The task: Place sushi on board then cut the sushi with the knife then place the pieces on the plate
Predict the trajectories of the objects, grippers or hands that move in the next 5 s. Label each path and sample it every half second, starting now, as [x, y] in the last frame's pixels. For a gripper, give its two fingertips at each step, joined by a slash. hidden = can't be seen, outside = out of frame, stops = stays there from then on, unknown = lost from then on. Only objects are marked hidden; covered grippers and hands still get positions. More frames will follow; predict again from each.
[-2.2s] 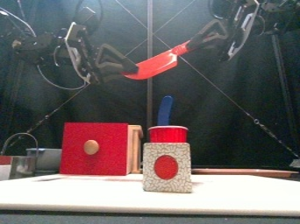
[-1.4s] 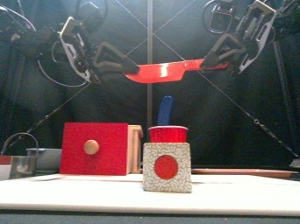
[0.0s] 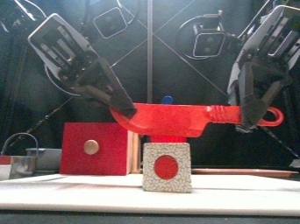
red plastic knife: [193, 119] [193, 125] [193, 128] [193, 131] [192, 133] [191, 135] [191, 137] [191, 133] [193, 127] [193, 127] [193, 134]
robot's left gripper: [137, 106]/[134, 102] [140, 114]/[137, 111] [140, 115]/[137, 112] [138, 118]/[135, 115] [138, 135]/[135, 133] [137, 143]/[134, 142] [142, 121]/[139, 119] [142, 101]/[138, 97] [140, 103]/[136, 100] [140, 110]/[136, 107] [139, 121]/[135, 119]
robot's right gripper: [247, 114]/[245, 116] [245, 120]/[243, 122] [245, 121]/[243, 123] [245, 126]/[243, 128] [246, 143]/[244, 144] [236, 156]/[235, 157] [234, 133]/[233, 134] [241, 114]/[239, 116] [248, 116]/[246, 117] [246, 119]/[244, 121] [247, 127]/[245, 128]

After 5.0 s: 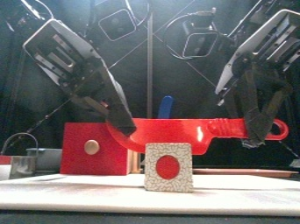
red plastic knife: [193, 135] [192, 153] [190, 146] [192, 129] [195, 111] [196, 123] [198, 141] [199, 158] [200, 137] [200, 104] [210, 95]
robot's left gripper: [139, 121]/[135, 119] [135, 141]/[131, 139] [138, 126]/[134, 123] [140, 100]/[135, 97] [139, 104]/[134, 100] [138, 110]/[133, 107] [136, 122]/[131, 119] [138, 138]/[133, 136] [143, 106]/[138, 102] [151, 83]/[145, 77] [170, 64]/[165, 38]
robot's right gripper: [247, 127]/[245, 128] [246, 149]/[244, 150] [237, 130]/[235, 131] [235, 97]/[233, 98] [251, 100]/[248, 102] [251, 113]/[248, 115] [252, 128]/[250, 129] [256, 147]/[254, 149] [250, 121]/[248, 122] [237, 91]/[235, 92] [236, 92]/[235, 94]

